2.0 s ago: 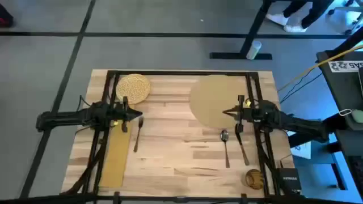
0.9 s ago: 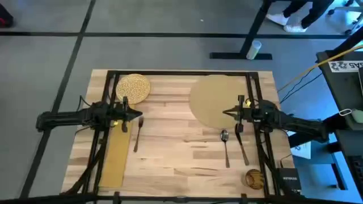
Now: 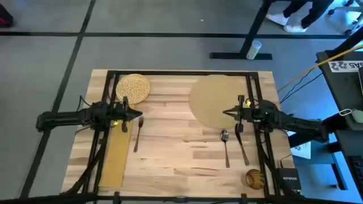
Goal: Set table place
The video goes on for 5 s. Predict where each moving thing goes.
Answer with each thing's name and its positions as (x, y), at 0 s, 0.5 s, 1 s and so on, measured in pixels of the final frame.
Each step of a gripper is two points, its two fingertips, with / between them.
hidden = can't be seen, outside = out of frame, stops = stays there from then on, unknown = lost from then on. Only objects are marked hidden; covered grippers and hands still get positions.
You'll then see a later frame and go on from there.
yellow cloth napkin: (118, 146) (118, 146) (118, 146) (118, 146) (118, 146) (118, 146) (118, 146) (118, 146) (121, 145) (133, 143) (142, 141)
metal fork: (138, 133) (138, 133) (138, 133) (138, 133) (138, 133) (138, 133) (138, 133) (138, 133) (140, 133) (147, 133) (157, 131)
left gripper: (142, 114)/(142, 113) (142, 114)/(142, 113) (142, 109)/(142, 108) (138, 114)/(138, 113) (130, 123)/(132, 121) (125, 131)/(132, 128) (125, 136)/(134, 133) (125, 140)/(137, 137) (128, 139)/(142, 138) (141, 137)/(153, 137) (149, 132)/(159, 130)

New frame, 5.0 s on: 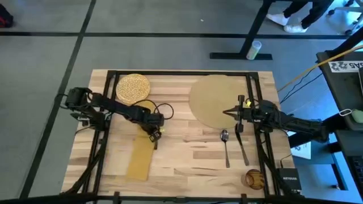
yellow cloth napkin: (142, 141) (147, 137) stops
left gripper: (149, 132)/(159, 130) (153, 122)/(163, 124) (156, 116)/(168, 116) (160, 110)/(172, 109) (161, 114)/(174, 113) (154, 132)/(164, 136) (146, 150)/(154, 156) (141, 161)/(148, 166) (136, 173)/(141, 177) (137, 172)/(140, 175) (137, 171)/(139, 173)
right gripper: (223, 112)/(223, 113) (223, 112)/(223, 113) (223, 111)/(223, 112) (224, 111)/(224, 112) (225, 108)/(225, 109) (225, 107)/(225, 108) (220, 109)/(220, 111) (213, 113)/(213, 115) (206, 117)/(206, 118) (204, 118)/(204, 119) (203, 118)/(203, 119)

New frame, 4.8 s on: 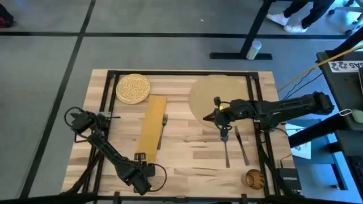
left gripper: (137, 172)/(140, 174) (137, 170)/(138, 171) (142, 159)/(144, 160) (147, 148)/(149, 148) (152, 137)/(154, 137) (152, 131)/(155, 132) (152, 126)/(155, 126) (152, 121)/(156, 122) (151, 120)/(157, 120) (151, 118)/(161, 119) (152, 119)/(167, 122)
right gripper: (203, 118)/(203, 119) (203, 118)/(203, 119) (203, 120)/(203, 121) (203, 121)/(203, 122) (204, 123)/(204, 124) (204, 125)/(204, 126) stops

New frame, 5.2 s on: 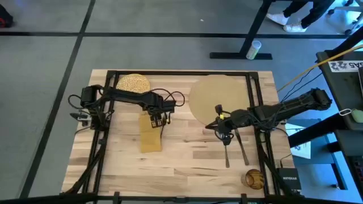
yellow cloth napkin: (150, 133) (150, 133) (150, 133) (150, 132) (150, 131) (149, 128) (149, 125) (148, 121) stops
left gripper: (153, 120)/(169, 123) (155, 120)/(170, 122) (153, 117)/(168, 120) (153, 117)/(170, 120) (153, 116)/(170, 120) (150, 114)/(167, 118) (149, 111)/(166, 113) (148, 107)/(165, 109) (146, 105)/(163, 106) (147, 104)/(165, 104) (149, 109)/(165, 109)

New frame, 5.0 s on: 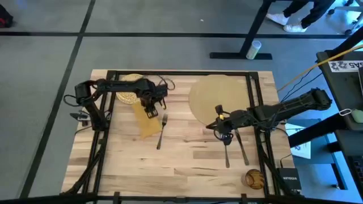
yellow cloth napkin: (146, 119) (147, 119) (143, 120) (140, 121) stops
left gripper: (149, 109)/(165, 109) (147, 121)/(162, 122) (140, 131)/(154, 133) (139, 133)/(152, 135) (144, 132)/(156, 134) (149, 130)/(160, 131) (154, 128)/(164, 129) (156, 128)/(165, 129) (156, 129)/(165, 130) (158, 129)/(165, 131) (160, 129)/(163, 131)

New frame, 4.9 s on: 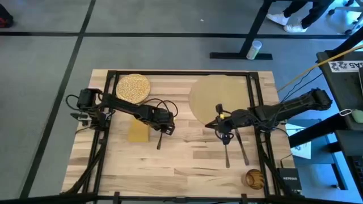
metal fork: (162, 131) (161, 130) (157, 127) (146, 121) (140, 121) (144, 120) (138, 121) (140, 120) (139, 120) stops
left gripper: (160, 130)/(163, 131) (160, 128)/(163, 129) (157, 125)/(159, 126) (146, 117)/(149, 119) (140, 118)/(142, 119) (143, 117)/(146, 118) (138, 118)/(140, 118) (138, 117)/(141, 118) (138, 117)/(141, 118) stops

